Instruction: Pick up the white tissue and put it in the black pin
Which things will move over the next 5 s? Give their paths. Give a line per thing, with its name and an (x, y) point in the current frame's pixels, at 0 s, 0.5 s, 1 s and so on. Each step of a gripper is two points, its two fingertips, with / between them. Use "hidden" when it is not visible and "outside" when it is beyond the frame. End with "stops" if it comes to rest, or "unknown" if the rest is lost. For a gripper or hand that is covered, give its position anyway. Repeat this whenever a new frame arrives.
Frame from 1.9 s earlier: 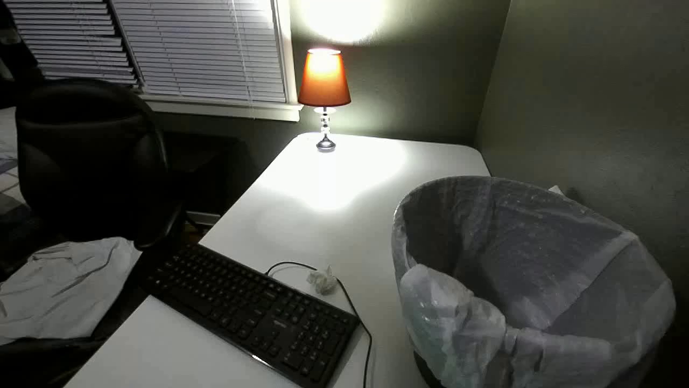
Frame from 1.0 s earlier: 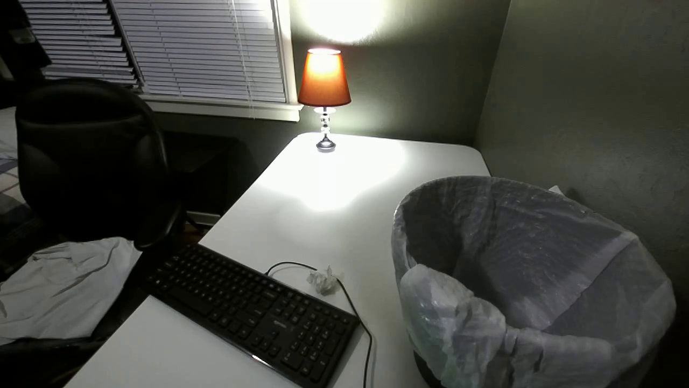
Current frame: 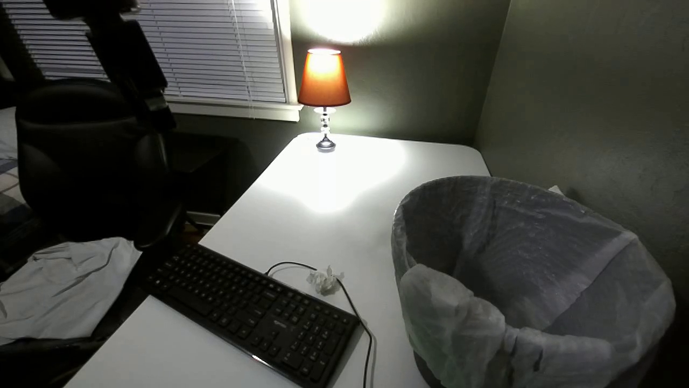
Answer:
gripper: (170, 129)/(150, 120) (181, 145)/(161, 132) (213, 181)/(193, 161) (259, 229)/(237, 201) (283, 258)/(261, 230) (286, 261)/(264, 233) (306, 270)/(278, 246) (329, 279)/(297, 259) (342, 287)/(310, 267) (341, 285)/(310, 265) (336, 285)/(318, 273)

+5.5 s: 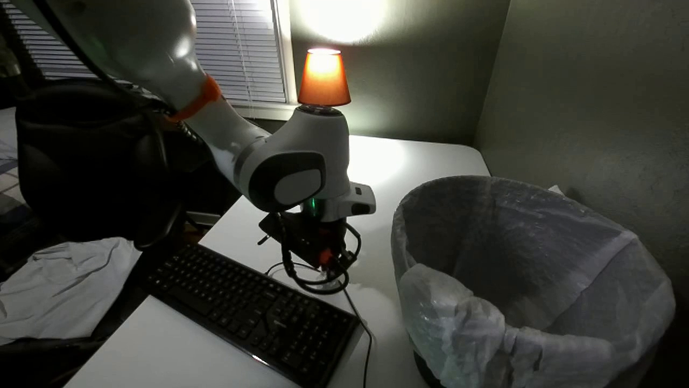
crumpled white tissue: (329, 279) (332, 270) (327, 245) (335, 198) (343, 151) (353, 107) (389, 98) (425, 89) (451, 83) hidden hidden
gripper: (332, 279)/(328, 276) (335, 268)/(332, 267) (332, 242)/(329, 240) (320, 201)/(318, 199) (328, 153)/(325, 151) (359, 100)/(357, 98) (397, 80)/(394, 76) (440, 78)/(438, 74) (467, 85)/(467, 80) (471, 99)/(473, 72) (465, 103)/(469, 44)

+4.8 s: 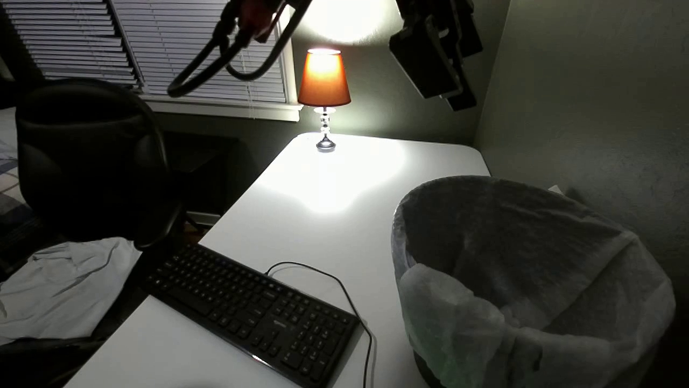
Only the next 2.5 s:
gripper: (469, 104)/(474, 56) (446, 110)/(440, 63) (411, 147)/(395, 121) (379, 161)/(352, 149) (362, 175)/(327, 170) (353, 185)/(314, 182)

